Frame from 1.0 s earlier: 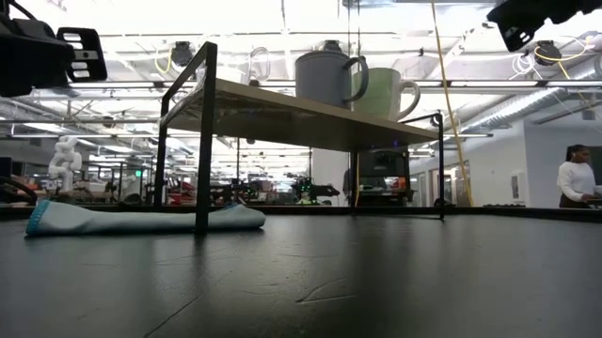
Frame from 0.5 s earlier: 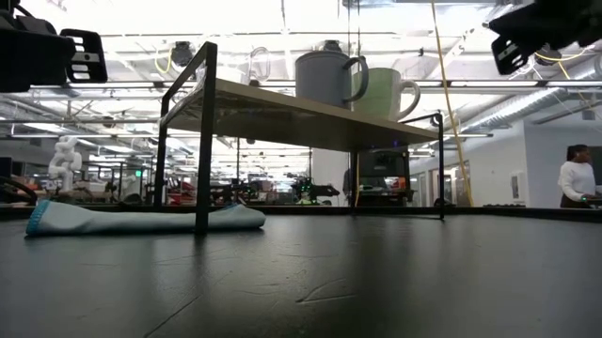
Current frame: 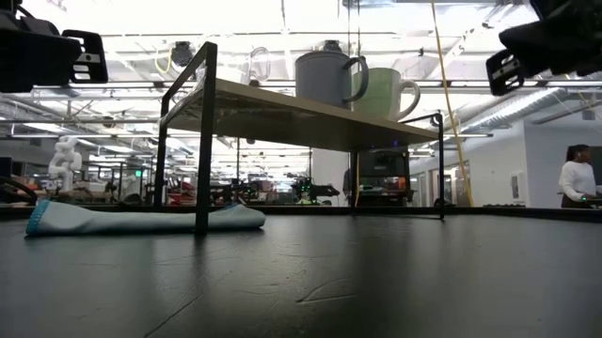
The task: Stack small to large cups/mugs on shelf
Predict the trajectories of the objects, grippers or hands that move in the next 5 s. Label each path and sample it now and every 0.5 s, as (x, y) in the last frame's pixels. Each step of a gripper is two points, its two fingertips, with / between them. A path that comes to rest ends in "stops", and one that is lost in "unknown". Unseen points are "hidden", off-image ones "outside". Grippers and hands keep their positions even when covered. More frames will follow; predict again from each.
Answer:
left gripper: (105, 58)/(81, 49) (95, 49)/(79, 44) (85, 39)/(77, 39) (89, 46)/(85, 49) (103, 64)/(99, 68) (114, 75)/(110, 75) (120, 86)/(115, 86) (124, 96)/(117, 97) (124, 99)/(111, 98) (124, 102)/(105, 99) (125, 105)/(109, 100)
right gripper: (489, 78)/(499, 38) (493, 74)/(513, 43) (497, 70)/(526, 49) (497, 70)/(525, 51) (493, 74)/(515, 52) (494, 75)/(516, 51) (494, 75)/(517, 50) (494, 76)/(516, 50) (494, 79)/(516, 52) (494, 82)/(516, 54) (496, 82)/(525, 48)

